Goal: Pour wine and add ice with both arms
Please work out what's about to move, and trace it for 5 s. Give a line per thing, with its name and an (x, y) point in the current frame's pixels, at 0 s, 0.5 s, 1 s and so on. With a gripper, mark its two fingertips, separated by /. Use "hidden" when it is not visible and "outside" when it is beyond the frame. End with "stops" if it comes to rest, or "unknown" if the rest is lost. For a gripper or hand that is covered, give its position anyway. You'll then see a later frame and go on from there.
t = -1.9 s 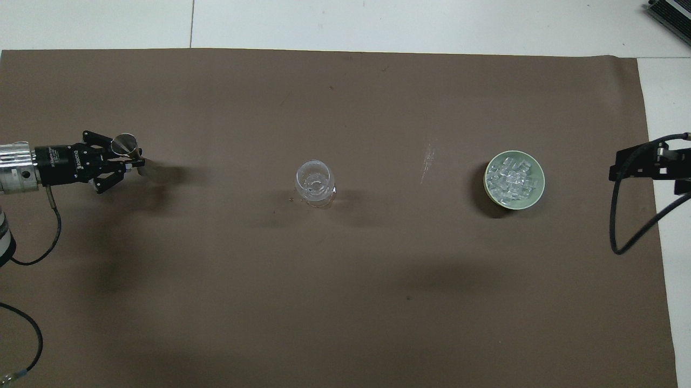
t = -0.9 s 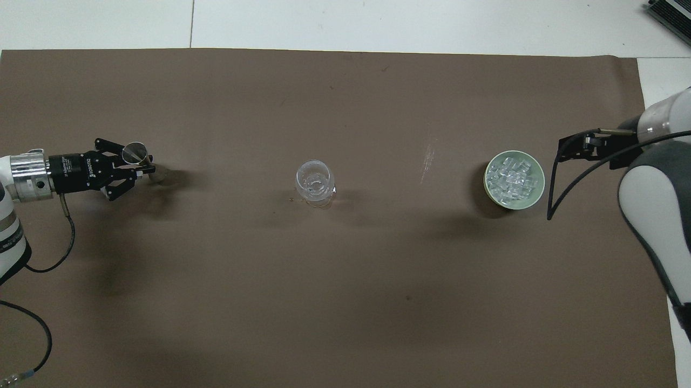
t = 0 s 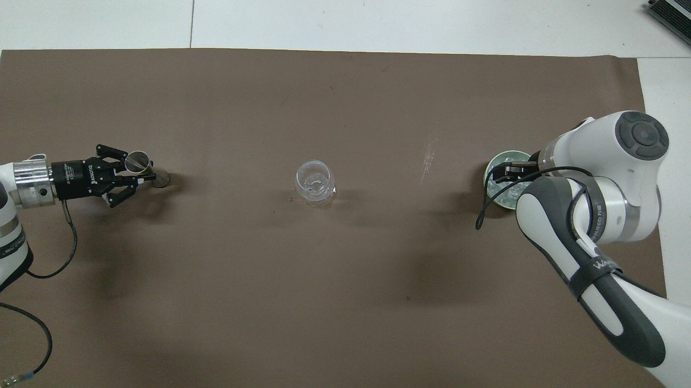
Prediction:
robot's left gripper: (152, 161)/(155, 172) (145, 152)/(153, 183) (135, 148)/(143, 185) (99, 141)/(104, 184) (101, 134)/(88, 177) (111, 139)/(78, 167) (126, 149)/(80, 154) (147, 158)/(95, 151) (103, 174)/(40, 164) (92, 177)/(30, 169) (96, 180)/(34, 170)
robot's right gripper: (531, 180)/(497, 178) (522, 174)/(492, 172) (514, 175)/(496, 174) (516, 173)/(507, 172) (548, 170)/(537, 169) (597, 182)/(584, 181) (606, 186)/(593, 184) (591, 187)/(577, 185) (574, 186)/(560, 185) (482, 183)/(469, 181) (398, 166)/(386, 162)

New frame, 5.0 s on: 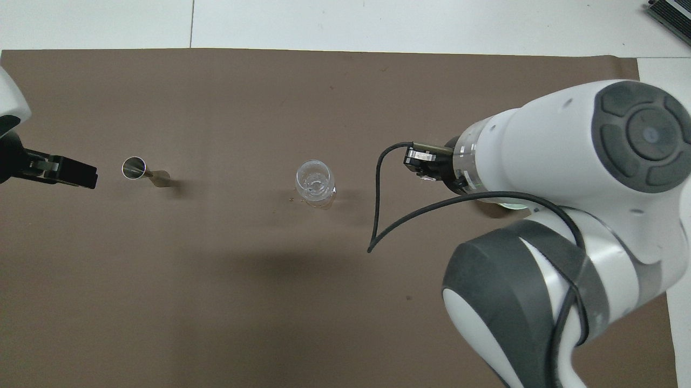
robot's left gripper: (96, 180)/(34, 170) (84, 179)/(19, 169) (73, 178)/(8, 170) (64, 178)/outside stops
robot's right gripper: (396, 166)/(384, 161) (327, 162)/(315, 158) (316, 172)/(304, 170) (320, 176)/(309, 176) (323, 177)/(312, 177) (325, 176)/(314, 176) (321, 179)/(310, 179) (323, 180)/(308, 180) (324, 180)/(307, 180) (322, 177)/(305, 177) (344, 177)/(316, 178)

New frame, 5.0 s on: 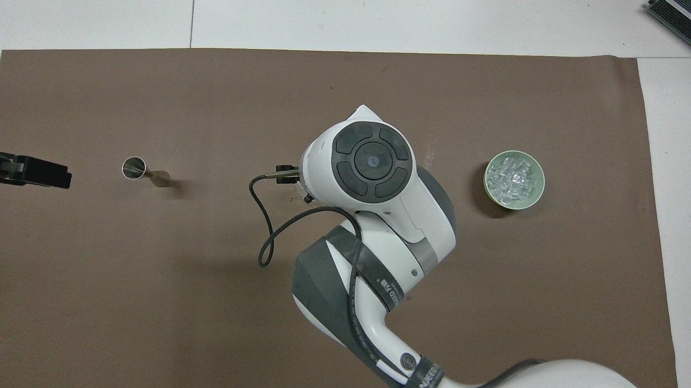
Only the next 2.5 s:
robot's right gripper: (345, 177)/(317, 178) (466, 179)/(410, 175) (582, 187)/(520, 183) (620, 195)/(556, 189) (641, 202)/(575, 194) (646, 198)/(581, 189)

